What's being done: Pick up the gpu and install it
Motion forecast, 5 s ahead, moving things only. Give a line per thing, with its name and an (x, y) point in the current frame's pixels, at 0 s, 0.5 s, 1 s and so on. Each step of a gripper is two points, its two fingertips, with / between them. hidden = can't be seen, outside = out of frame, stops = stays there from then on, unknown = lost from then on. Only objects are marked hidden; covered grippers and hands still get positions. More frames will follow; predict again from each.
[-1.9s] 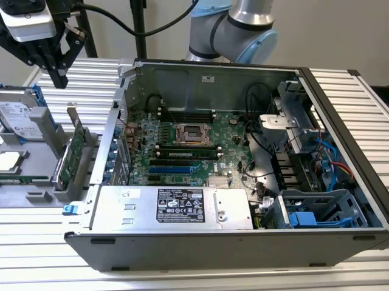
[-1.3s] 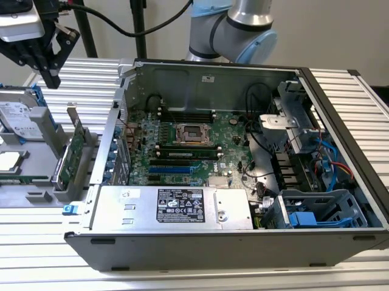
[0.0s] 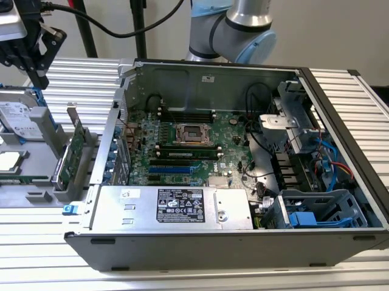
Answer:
gripper: (47, 104)/(47, 104) (46, 104)/(46, 104) (46, 104)/(46, 104) (46, 104)/(46, 104) (70, 99)/(15, 97) (70, 99)/(15, 97) (70, 100)/(16, 97) stops

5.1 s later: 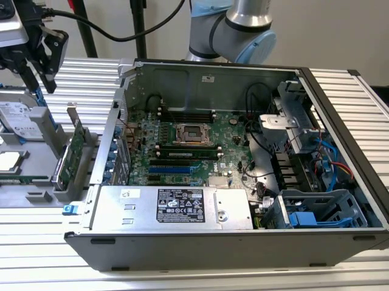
gripper: (71, 102)/(17, 100) (71, 104)/(17, 102) (71, 106)/(18, 104) (71, 109)/(18, 108) (71, 114)/(17, 113) (69, 121)/(15, 120) (69, 126)/(13, 125) (69, 128)/(13, 127) (70, 129)/(14, 129) stops

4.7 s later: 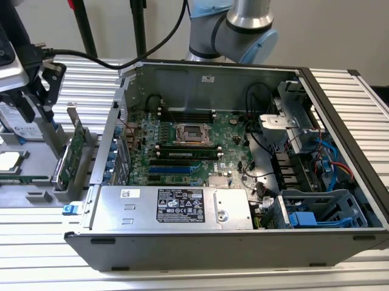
gripper: (71, 130)/(15, 131) (71, 131)/(15, 132) (71, 132)/(16, 133) (72, 133)/(16, 134) (72, 134)/(17, 135) (73, 136)/(19, 136) (73, 138)/(20, 138) (74, 139)/(20, 139) (74, 140)/(21, 140) stops

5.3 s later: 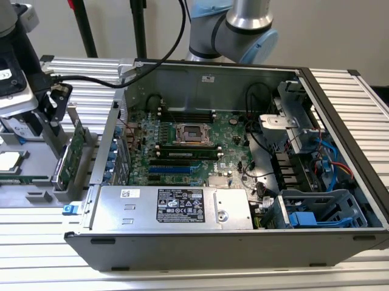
gripper: (75, 143)/(23, 144) (76, 145)/(24, 145) (76, 147)/(25, 147) (77, 148)/(25, 149) (77, 150)/(26, 150) (77, 151)/(27, 151) (78, 152)/(28, 153) (78, 153)/(28, 154) (78, 155)/(29, 155) stops

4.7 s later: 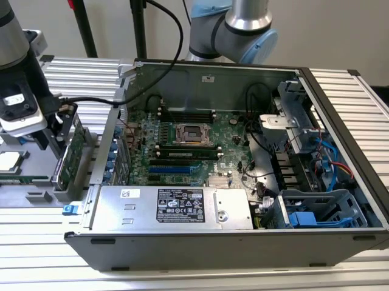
gripper: (79, 156)/(30, 157) (79, 157)/(30, 158) (80, 158)/(31, 159) (80, 160)/(31, 160) (81, 161)/(32, 162) (81, 162)/(33, 163) (81, 164)/(34, 164) (82, 165)/(34, 166) (82, 166)/(35, 167) stops

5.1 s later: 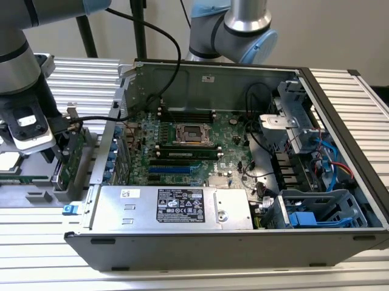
gripper: (83, 169)/(36, 170) (84, 170)/(37, 171) (84, 171)/(38, 172) (84, 172)/(38, 173) (85, 173)/(39, 174) (85, 174)/(40, 175) stops

